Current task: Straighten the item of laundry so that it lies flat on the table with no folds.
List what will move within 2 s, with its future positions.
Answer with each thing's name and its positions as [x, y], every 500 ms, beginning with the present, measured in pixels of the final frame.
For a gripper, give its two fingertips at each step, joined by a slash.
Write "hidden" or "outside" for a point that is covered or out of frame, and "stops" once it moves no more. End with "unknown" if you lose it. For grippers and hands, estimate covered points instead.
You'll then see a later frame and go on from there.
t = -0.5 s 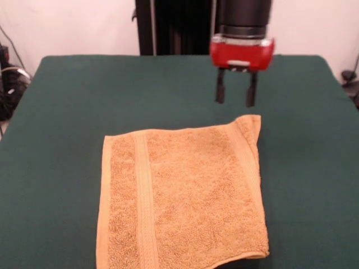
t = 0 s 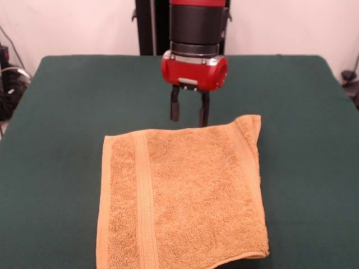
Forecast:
gripper: [200, 126]/[180, 121] [205, 132]/[184, 127] [229, 130]/[207, 126] [256, 133]/[233, 129] [252, 153]/[231, 149]

